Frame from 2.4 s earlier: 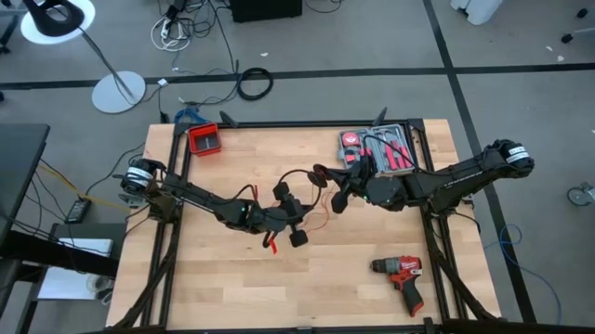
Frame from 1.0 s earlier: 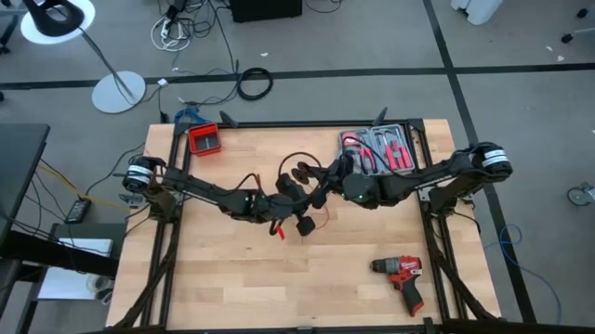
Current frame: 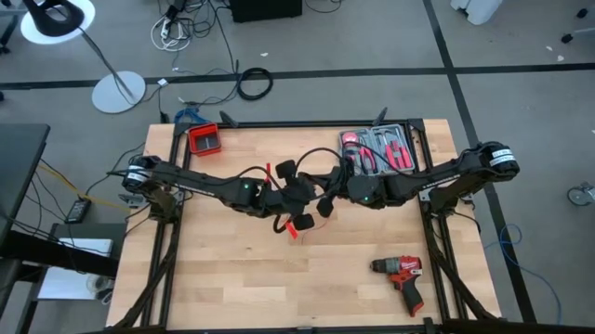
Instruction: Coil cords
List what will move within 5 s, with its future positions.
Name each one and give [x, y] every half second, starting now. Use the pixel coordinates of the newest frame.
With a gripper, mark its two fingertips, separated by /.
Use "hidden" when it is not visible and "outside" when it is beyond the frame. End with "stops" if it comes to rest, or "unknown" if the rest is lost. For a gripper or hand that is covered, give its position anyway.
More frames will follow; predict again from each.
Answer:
spool of red wire: [303, 185] [303, 188] [305, 190] [310, 191] [313, 190] [316, 189] [316, 188] [319, 187] [320, 184] [312, 180] [309, 172]
robot's left gripper: [314, 188]/[314, 188] [300, 185]/[300, 185] [290, 185]/[290, 185] [286, 185]/[286, 191] [279, 202]/[279, 209] [285, 208]/[287, 214] [287, 207]/[289, 212] [288, 206]/[288, 207] [290, 204]/[290, 204] [297, 200]/[297, 200] [302, 207]/[302, 207]
robot's right gripper: [312, 177]/[312, 177] [311, 180]/[311, 180] [309, 185]/[309, 185] [317, 186]/[317, 186] [322, 183]/[322, 183] [323, 182]/[323, 182] [322, 181]/[322, 181] [322, 181]/[322, 181] [334, 178]/[334, 178] [322, 174]/[322, 174] [318, 164]/[318, 164]

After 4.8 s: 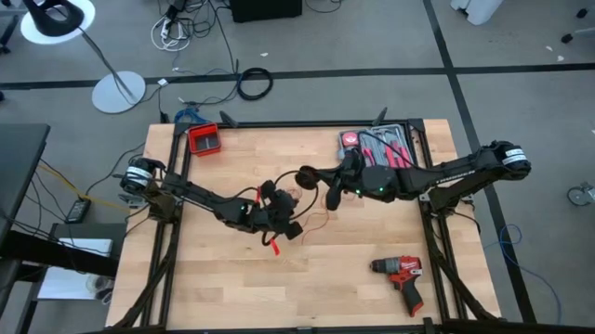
spool of red wire: [307, 177] [312, 163] [315, 164] [314, 163] [315, 163] [316, 172] [318, 182] [320, 188] [322, 192] [325, 187] [330, 180]
robot's left gripper: [298, 201]/[298, 201] [308, 209]/[308, 209] [314, 204]/[314, 204] [312, 188]/[312, 188] [322, 193]/[322, 193] [327, 192]/[327, 192] [315, 192]/[315, 192] [299, 190]/[299, 190] [303, 204]/[303, 204] [296, 203]/[298, 210] [306, 197]/[310, 204]
robot's right gripper: [316, 172]/[316, 172] [322, 159]/[322, 159] [325, 160]/[325, 160] [325, 160]/[325, 160] [326, 158]/[326, 158] [325, 169]/[325, 169] [325, 178]/[325, 178] [324, 188]/[324, 188] [328, 187]/[328, 187] [329, 181]/[329, 181] [338, 173]/[338, 173]

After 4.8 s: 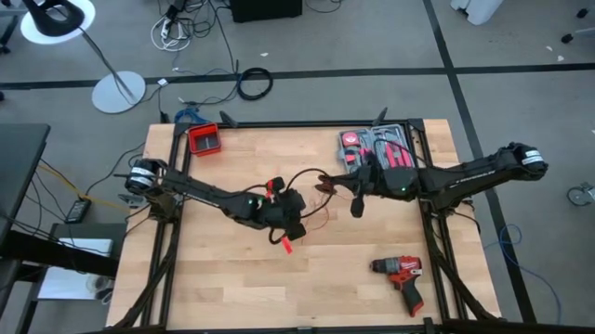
spool of red wire: [326, 185] [331, 177] [330, 175] [331, 170] [329, 163] [327, 163] [332, 172] [335, 181] [335, 184] [335, 191] [334, 196]
robot's left gripper: [299, 198]/[303, 206] [314, 197]/[317, 204] [314, 196]/[317, 201] [317, 201]/[317, 201] [319, 199]/[319, 199] [325, 219]/[325, 219] [332, 206]/[332, 206] [335, 199]/[335, 199] [337, 193]/[337, 193] [325, 190]/[325, 190] [314, 198]/[314, 198]
robot's right gripper: [334, 178]/[334, 178] [341, 169]/[341, 169] [340, 169]/[340, 169] [342, 163]/[342, 163] [338, 157]/[338, 157] [337, 150]/[337, 150] [336, 162]/[336, 162] [337, 169]/[337, 169] [333, 174]/[333, 174] [332, 184]/[332, 184] [331, 189]/[331, 189]

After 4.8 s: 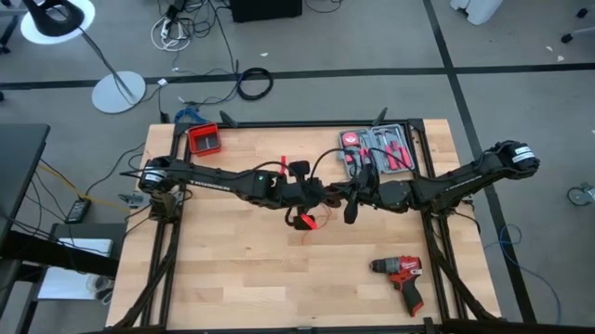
spool of red wire: [334, 196] [334, 197] [335, 198] [330, 189] [325, 181] [315, 179] [307, 181] [305, 183] stops
robot's left gripper: [317, 193]/[317, 193] [304, 198]/[304, 202] [308, 207]/[308, 216] [287, 215]/[288, 223] [276, 196]/[279, 202] [286, 194]/[288, 201] [289, 186]/[293, 195] [291, 186]/[294, 195] [292, 189]/[295, 198] stops
robot's right gripper: [331, 186]/[331, 186] [330, 188]/[330, 188] [334, 187]/[334, 187] [336, 187]/[336, 187] [330, 169]/[330, 169] [314, 166]/[314, 166] [307, 169]/[307, 169] [301, 172]/[301, 172] stops

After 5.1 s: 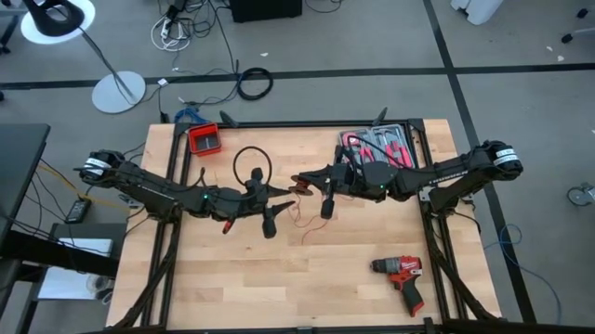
spool of red wire: [302, 186] [302, 188] [303, 185] [302, 189] [303, 192] [303, 190] [302, 186] [303, 192] [306, 198] stops
robot's left gripper: [292, 192]/[295, 202] [293, 193]/[295, 203] [293, 197]/[295, 206] [293, 195]/[296, 205] [294, 193]/[297, 202] [296, 194]/[296, 195] [297, 193]/[297, 193] [298, 199]/[298, 199] stops
robot's right gripper: [300, 175]/[300, 175] [300, 178]/[300, 178] [301, 173]/[301, 173] [300, 179]/[300, 179] [301, 183]/[301, 183] [301, 181]/[301, 181] [303, 184]/[304, 179] [321, 185]/[323, 178] [320, 197]/[320, 190] [314, 197]/[314, 191] [311, 198]/[311, 194]

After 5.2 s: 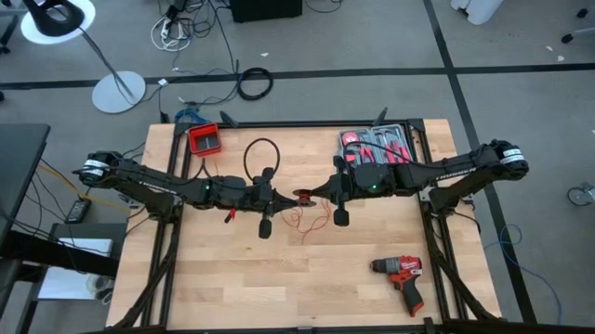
spool of red wire: [304, 198] [304, 193] [309, 192] [310, 182] [312, 173] [312, 171] [310, 171] [310, 171] [306, 171] stops
loose red wire: [308, 217] [308, 216] [310, 215] [312, 211] stops
robot's left gripper: [298, 203]/[298, 203] [297, 189]/[298, 197] [293, 183]/[295, 193] [292, 189]/[294, 199] [296, 195]/[299, 204] [295, 192]/[298, 202] [296, 191]/[299, 200] [299, 193]/[300, 196] [301, 195]/[301, 195] [307, 196]/[307, 196] [308, 190]/[308, 190]
robot's right gripper: [311, 195]/[311, 195] [311, 192]/[311, 192] [317, 189]/[317, 189] [322, 179]/[322, 179] [320, 170]/[320, 170] [321, 170]/[321, 170] [318, 168]/[318, 168] [318, 168]/[318, 168] [318, 167]/[318, 167] [316, 166]/[316, 166] [311, 173]/[311, 173]

